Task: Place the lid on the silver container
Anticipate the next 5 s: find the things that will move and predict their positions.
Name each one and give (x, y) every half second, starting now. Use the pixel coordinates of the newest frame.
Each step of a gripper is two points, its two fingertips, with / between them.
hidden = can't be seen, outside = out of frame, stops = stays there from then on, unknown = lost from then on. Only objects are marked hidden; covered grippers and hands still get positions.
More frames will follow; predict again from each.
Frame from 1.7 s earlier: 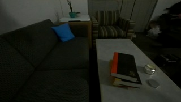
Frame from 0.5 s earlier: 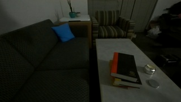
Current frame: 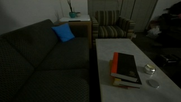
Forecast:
gripper: outside outside outside outside outside outside/(173, 27) (179, 36)/(171, 33) (179, 36)/(171, 34) (171, 42)/(161, 43) (165, 59)/(153, 62) (165, 59)/(153, 63)

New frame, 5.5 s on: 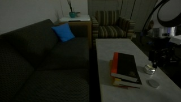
gripper: (166, 63)/(155, 67) (170, 73)/(159, 76) (167, 81)/(158, 82) (165, 81)/(157, 81) (160, 82)/(152, 83) (158, 87)/(148, 87) (157, 87)/(147, 87) (159, 90)/(148, 90) (162, 88)/(150, 89) (162, 88)/(151, 88) (160, 87)/(149, 87)

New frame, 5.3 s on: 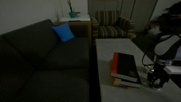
round silver lid: (156, 86) (156, 86) (151, 82) (153, 84) (158, 85) (164, 79) (171, 71) (176, 70) (176, 70) (175, 69) (177, 65)
gripper: (160, 86)/(151, 87) (159, 86)/(151, 86) (155, 82)/(147, 81) (157, 84)/(148, 84) (162, 86)/(152, 85) (167, 79)/(157, 78) (175, 70)/(165, 69) (180, 70)/(172, 70) (180, 70)/(171, 70) (180, 69)/(171, 69) outside/(174, 65)

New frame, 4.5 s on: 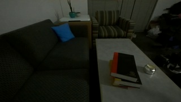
round silver lid: (175, 69) (177, 65) (172, 60) (169, 64) (163, 64) (157, 64) (155, 65) (154, 65) (155, 65) stops
gripper: (180, 69)/(171, 69) outside/(174, 66) (177, 57)/(169, 58) (173, 63)/(166, 65) (172, 64)/(165, 65) (161, 64)/(153, 64) (159, 66)/(152, 65) (158, 66)/(151, 65) (159, 66)/(151, 65) (161, 66)/(152, 65) (159, 65)/(151, 63)

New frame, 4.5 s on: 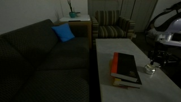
round silver lid: (156, 65) (156, 65) (156, 64) (156, 64) (155, 64) (155, 64) (157, 65) (158, 64) (155, 63) (153, 63) (151, 64)
gripper: (161, 66)/(152, 65) (159, 65)/(151, 63) (160, 66)/(151, 64) (162, 67)/(153, 64) (161, 66)/(152, 63) (160, 66)/(150, 63) (164, 67)/(154, 64) (164, 67)/(154, 64) (159, 64)/(149, 61) (158, 65)/(148, 62) (156, 67)/(147, 64)

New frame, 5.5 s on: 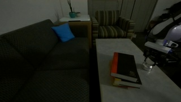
gripper: (154, 65)/(146, 61) (153, 66)/(145, 61) (153, 66)/(145, 62) (154, 66)/(146, 61) (156, 63)/(148, 59) (154, 62)/(146, 57) (152, 65)/(144, 61) (151, 65)/(143, 61) (151, 65)/(143, 60) (151, 64)/(144, 60) (153, 65)/(145, 60)

